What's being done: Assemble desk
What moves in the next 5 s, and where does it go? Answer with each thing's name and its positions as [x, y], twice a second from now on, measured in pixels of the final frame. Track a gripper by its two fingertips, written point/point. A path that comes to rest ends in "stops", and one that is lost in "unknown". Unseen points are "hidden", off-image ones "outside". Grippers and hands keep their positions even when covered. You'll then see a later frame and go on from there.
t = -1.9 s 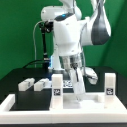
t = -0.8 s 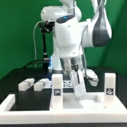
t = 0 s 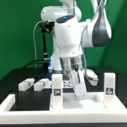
white desk top: [83, 104] [77, 101] [76, 99] [76, 98] [74, 97] [73, 96] [73, 96] [71, 97] [69, 98] [82, 102] [82, 102]
white desk leg: [57, 91] [62, 91] [74, 89] [85, 87] [93, 84] [96, 82] [98, 81] [95, 80] [92, 79] [103, 82] [103, 82]
white desk leg: [109, 90] [103, 84] [96, 81] [90, 78] [86, 76] hidden hidden hidden [51, 79] [58, 82] [58, 82]
robot gripper: [78, 97]/[79, 99] [65, 96]/[67, 97] [60, 96]/[63, 97] [56, 96]/[59, 96] [52, 96]/[56, 96] [54, 97]/[58, 96] [59, 99]/[63, 97] [63, 100]/[65, 98] [67, 102]/[67, 99] [83, 108]/[82, 106] [83, 108]/[83, 106]

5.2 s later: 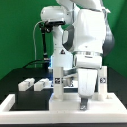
robot gripper: [84, 108]/[83, 106] [83, 111]/[82, 102] [83, 111]/[82, 102] [77, 99]/[81, 93] [71, 87]/[80, 84] [55, 79]/[70, 78] [36, 72]/[57, 72] [22, 71]/[45, 71] [16, 71]/[37, 70] [15, 72]/[34, 71] [19, 75]/[37, 73]

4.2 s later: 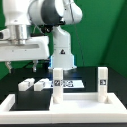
white desk leg: [41, 85] [41, 85] [41, 85] [41, 85] [41, 85] [41, 85] [41, 85] [42, 85] [44, 85] [42, 81] [39, 74]
robot gripper: [12, 71]/[32, 70] [17, 73]/[35, 72] [21, 75]/[38, 74] [25, 78]/[41, 76] [29, 81]/[45, 80] [30, 83]/[46, 83] [32, 85]/[47, 84] [35, 85]/[49, 85] [38, 85]/[46, 85] [35, 82]/[43, 81] [32, 73]/[41, 72]

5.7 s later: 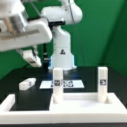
white desk leg: [32, 59] [36, 53] [48, 52] [73, 60] [98, 67] [106, 73] [109, 78] [109, 82] [110, 84] [111, 87] [111, 89]
robot gripper: [24, 56]/[34, 54] [28, 46]/[39, 44] [40, 43]/[53, 41] [66, 49]/[79, 48] [92, 56]/[105, 55] [100, 61]/[113, 60] [103, 66]/[117, 65] [103, 70]/[117, 70] [105, 72]/[118, 72] [105, 74]/[119, 74] [104, 75]/[120, 75]

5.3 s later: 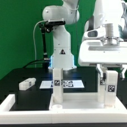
robot gripper: [104, 76]/[121, 76] [101, 74]/[122, 74] [98, 72]/[123, 72] [98, 72]/[124, 72] [98, 74]/[125, 74] [101, 75]/[123, 75] [105, 76]/[118, 77] [100, 76]/[109, 78] [101, 76]/[111, 78] [99, 77]/[121, 77] [100, 77]/[124, 77]

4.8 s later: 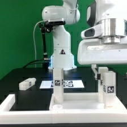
robot gripper: [99, 77]/[126, 76] [101, 77]/[121, 77] [103, 78]/[115, 78] [101, 78]/[108, 80] [100, 77]/[107, 80] [100, 76]/[117, 79] [98, 79]/[123, 80] [102, 80]/[119, 80] [103, 80]/[115, 81] [101, 80]/[106, 82] [102, 80]/[112, 83]

